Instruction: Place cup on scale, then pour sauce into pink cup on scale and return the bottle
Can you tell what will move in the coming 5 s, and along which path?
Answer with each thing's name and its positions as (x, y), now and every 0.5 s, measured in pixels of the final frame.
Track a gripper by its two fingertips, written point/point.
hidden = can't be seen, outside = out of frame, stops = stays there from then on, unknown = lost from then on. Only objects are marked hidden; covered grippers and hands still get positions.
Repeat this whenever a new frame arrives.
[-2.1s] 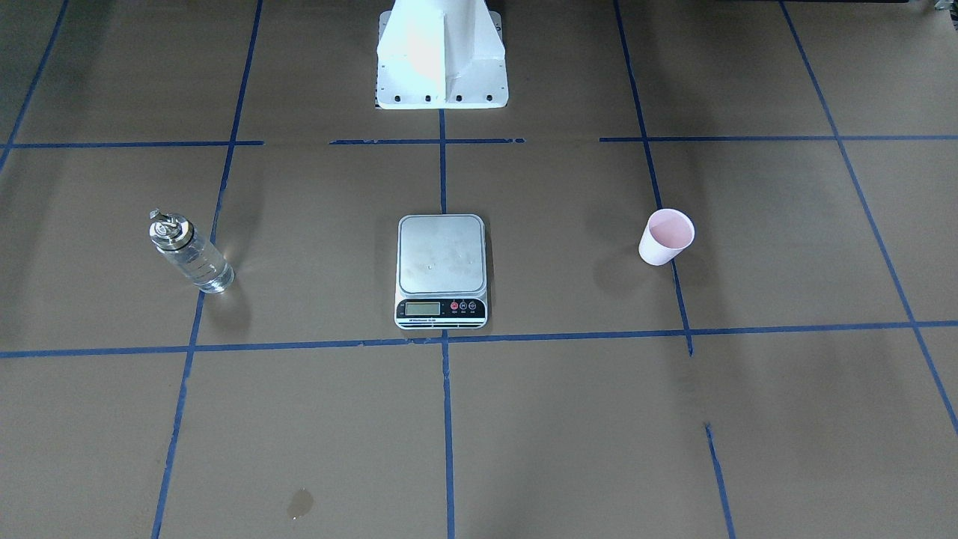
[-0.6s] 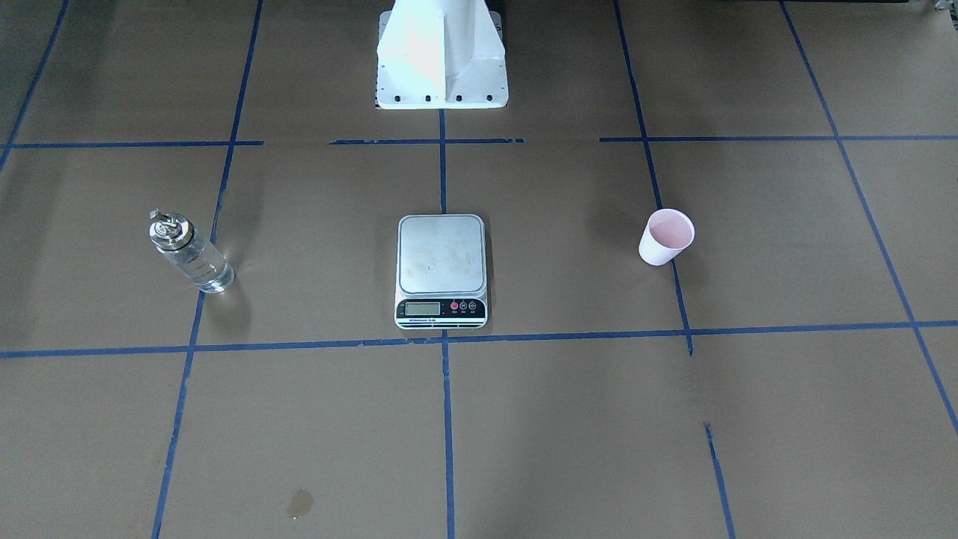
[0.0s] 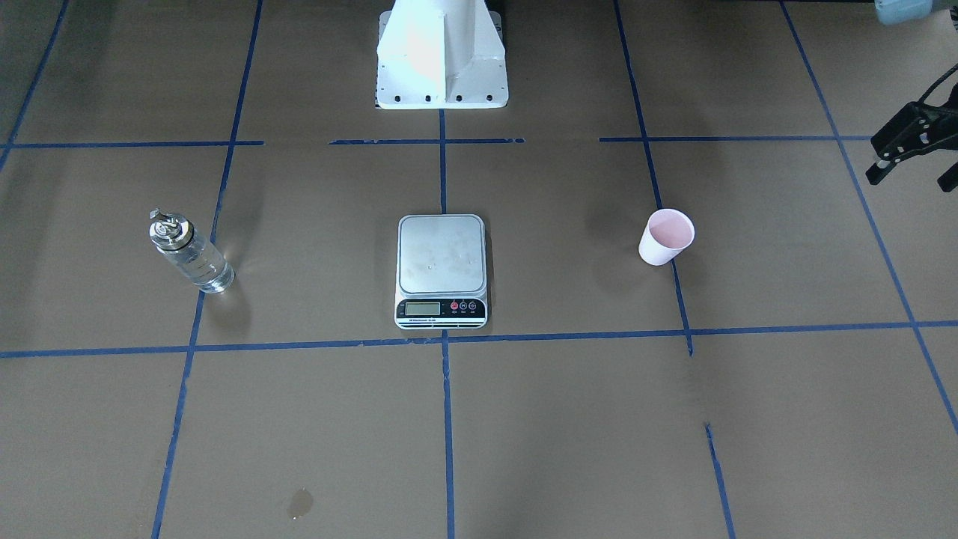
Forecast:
robot's left gripper: (943, 190)/(877, 183) (846, 189)/(792, 191) (759, 196)/(713, 203) (733, 218)/(689, 227) (719, 226)/(674, 233) (709, 232)/(664, 240) (705, 231)/(660, 239) (695, 235)/(664, 240) (689, 236)/(663, 240) (685, 238)/(664, 241) (674, 237)/(672, 238)

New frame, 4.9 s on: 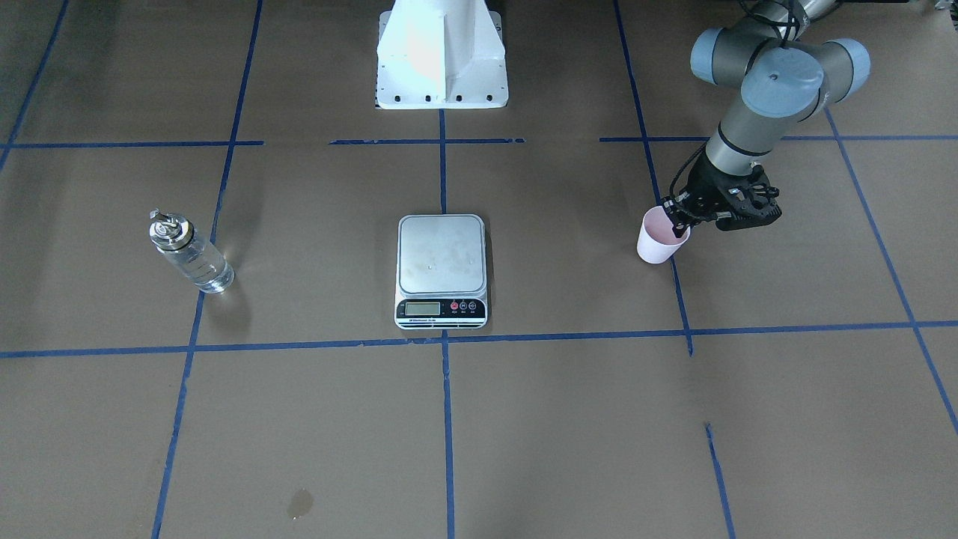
pink cup: (662, 235) (644, 207) (582, 208) (513, 214) (464, 221) (451, 230) (438, 240) stops
robot's left gripper: (674, 238)/(672, 239) (664, 213)/(662, 213) (598, 185)/(596, 185) (531, 196)/(528, 197) (469, 222)/(467, 223) (446, 238)/(443, 239) (448, 239)/(446, 240) (449, 236)/(447, 237) (451, 237)/(449, 238) (470, 226)/(451, 234) (489, 200)/(439, 217)

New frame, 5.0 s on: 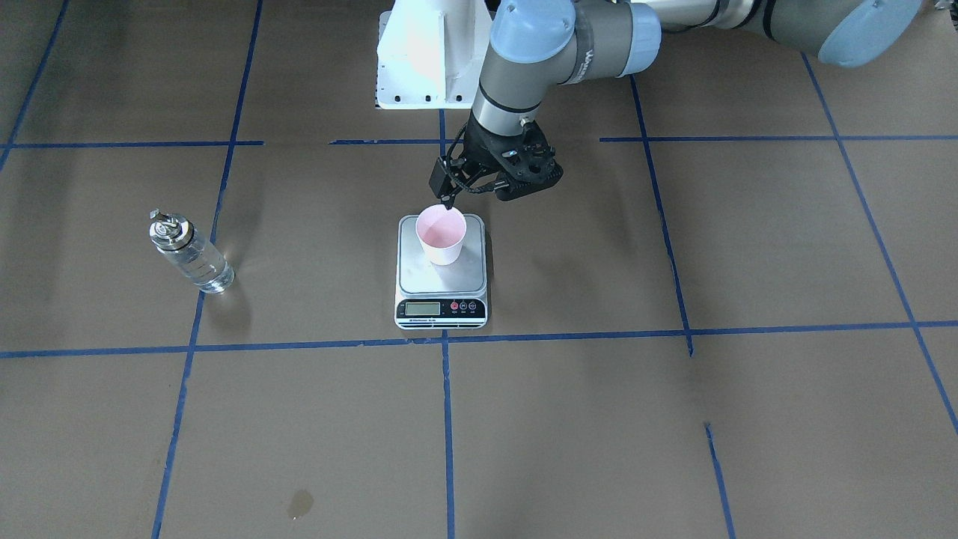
robot's left gripper: (490, 197)/(440, 213) (543, 164)/(487, 171) (659, 176)/(595, 179) (874, 191)/(794, 183) outside outside outside stops
robot's right gripper: outside outside outside (8, 113)/outside (100, 98)/(35, 104) (133, 97)/(70, 104) (179, 120)/(116, 123) (211, 147)/(154, 151) (211, 169)/(156, 177) (225, 184)/(169, 192) (219, 191)/(161, 197)

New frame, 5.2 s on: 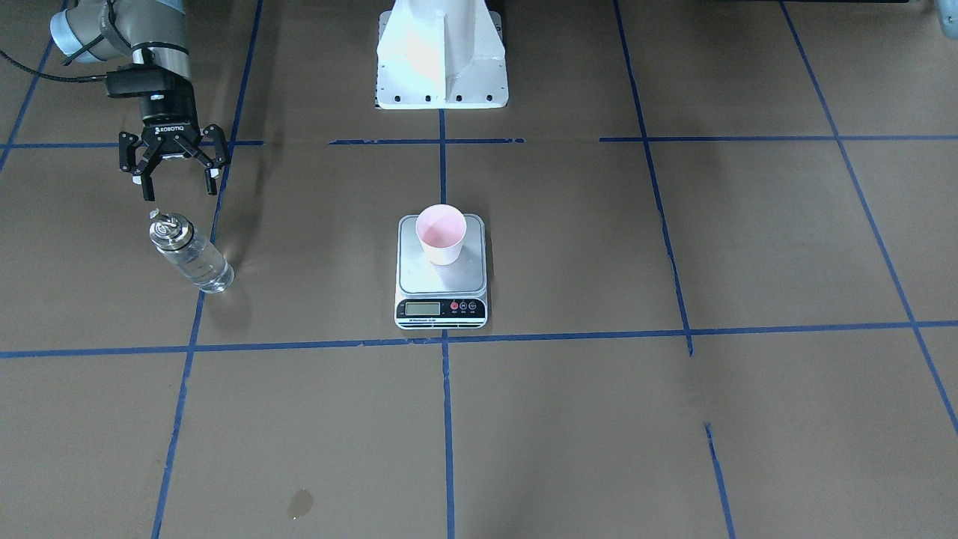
robot's right gripper: (212, 195)/(154, 201) (208, 216)/(151, 221) (207, 226)/(148, 230) (227, 232)/(169, 237) (219, 239)/(161, 243) (220, 245)/(162, 249) (224, 254)/(165, 257) (218, 261)/(159, 263) (218, 264)/(159, 266) (224, 266)/(165, 268) (224, 268)/(167, 270)

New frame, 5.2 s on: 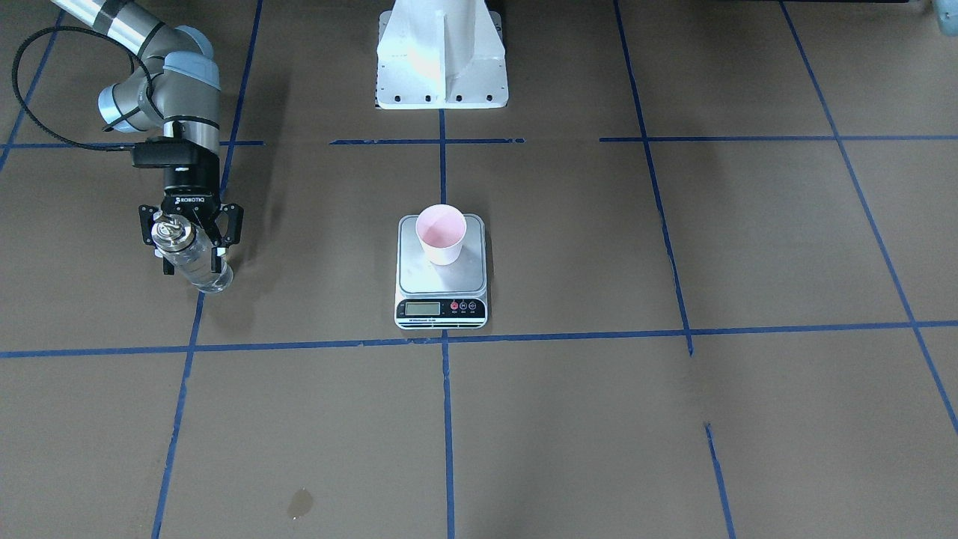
clear glass bottle with metal spout: (192, 253) (184, 248) (176, 242) (175, 239) (181, 237) (207, 230) (238, 221) (275, 226) (307, 234) (312, 247) (317, 246)
robot's right gripper: (216, 273)/(173, 275) (212, 273)/(169, 278) (212, 265)/(165, 272) (198, 260)/(145, 264) (212, 260)/(158, 264) (223, 256)/(169, 256) (262, 251)/(216, 243) (307, 244)/(269, 234) (331, 256)/(298, 247) (330, 270)/(300, 260) (333, 273)/(308, 260)

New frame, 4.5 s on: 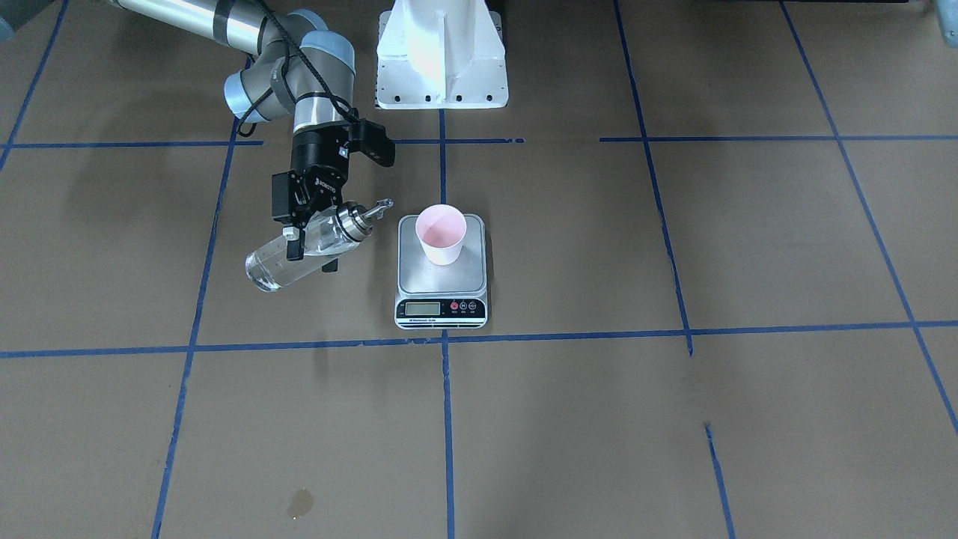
clear glass bottle with metal spout: (311, 247) (317, 246) (322, 246) (325, 244) (325, 239) (325, 235) (326, 232) (328, 229) stops
robot's right gripper: (330, 270)/(300, 260) (333, 273)/(308, 260) (335, 274)/(314, 257) (336, 268)/(322, 247) (332, 264)/(324, 242) (334, 262)/(326, 239) (334, 259)/(326, 236) (337, 257)/(329, 234) stops

